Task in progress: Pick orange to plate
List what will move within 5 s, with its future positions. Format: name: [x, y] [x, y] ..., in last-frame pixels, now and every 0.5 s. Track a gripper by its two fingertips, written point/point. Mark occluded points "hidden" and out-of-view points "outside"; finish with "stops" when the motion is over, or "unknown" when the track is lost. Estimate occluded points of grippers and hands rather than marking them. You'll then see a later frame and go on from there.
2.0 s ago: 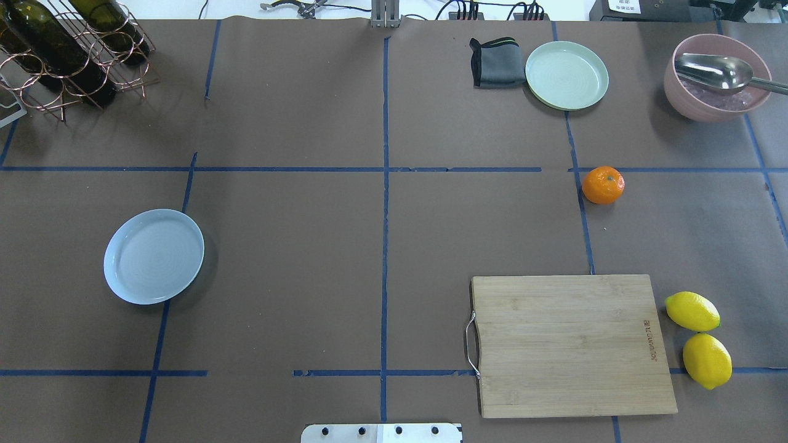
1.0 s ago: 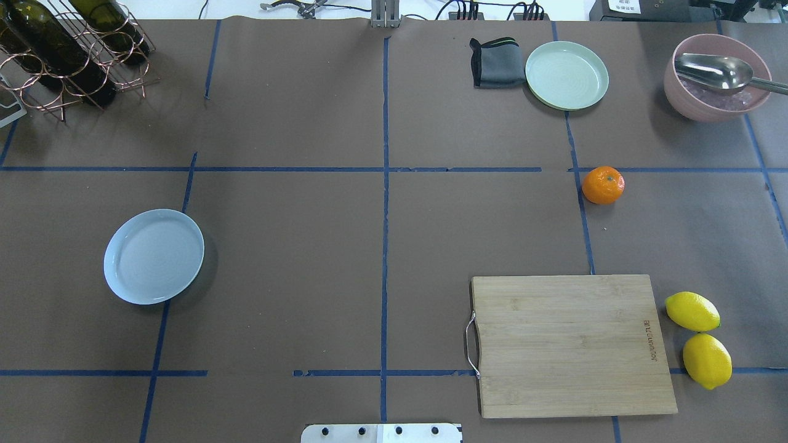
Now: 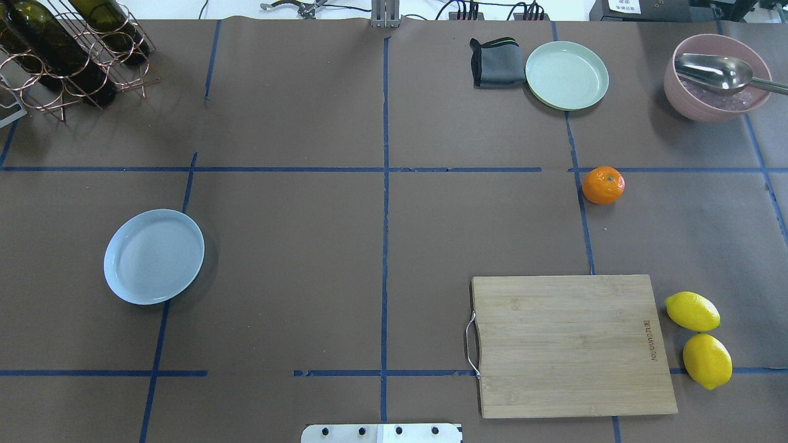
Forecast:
light blue plate: [154, 256] [154, 256] [154, 256] [153, 256] [152, 255] [161, 255] [186, 246] [281, 191] [359, 188] [370, 199] [382, 209]
left gripper: outside outside [121, 229]/[116, 238] [124, 238]/[117, 247] [120, 239]/[113, 247] [125, 239]/[118, 247] [146, 229]/[140, 236] [239, 178]/[236, 181] [321, 173]/[317, 178] [309, 169]/[305, 175] [296, 164]/[293, 172]

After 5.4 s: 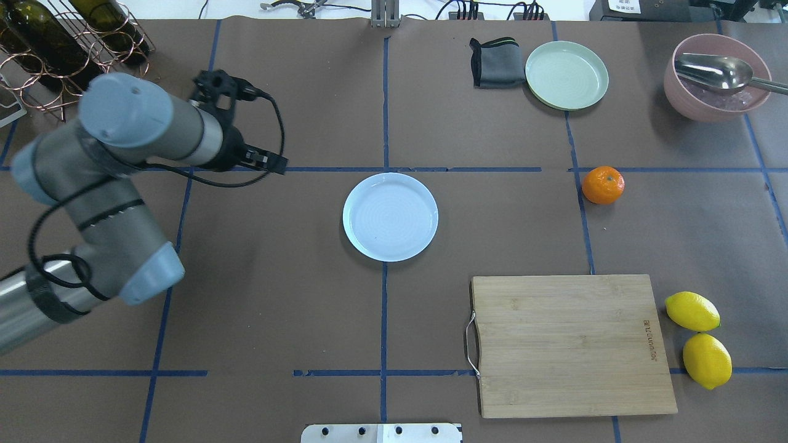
orange: [603, 185] [603, 185] [603, 185] [603, 185] [603, 185] [603, 185] [603, 185] [603, 185] [593, 179] [534, 166] [427, 190]
left gripper: [287, 161]/[283, 170] [125, 128]/[120, 136] outside outside outside outside outside outside outside outside outside
right gripper: outside [752, 160]/[747, 151] [702, 148]/[698, 140] [643, 159]/[639, 150] [599, 186]/[594, 175] [592, 194]/[588, 182] [588, 196]/[584, 184] [585, 195]/[580, 183] [572, 188]/[568, 175] [511, 170]/[507, 158] [392, 191]/[390, 177]

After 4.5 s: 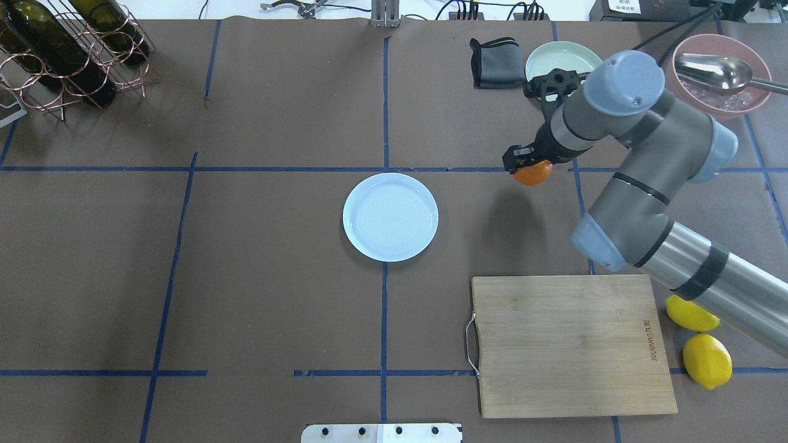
orange: [532, 166] [425, 190] [391, 203] [388, 212] stops
right gripper: [510, 170]/[505, 158] [390, 191]/[387, 178] [349, 204]/[348, 190] [345, 215]/[344, 201] [349, 195]/[347, 179] [524, 101]/[513, 82] outside outside outside outside outside

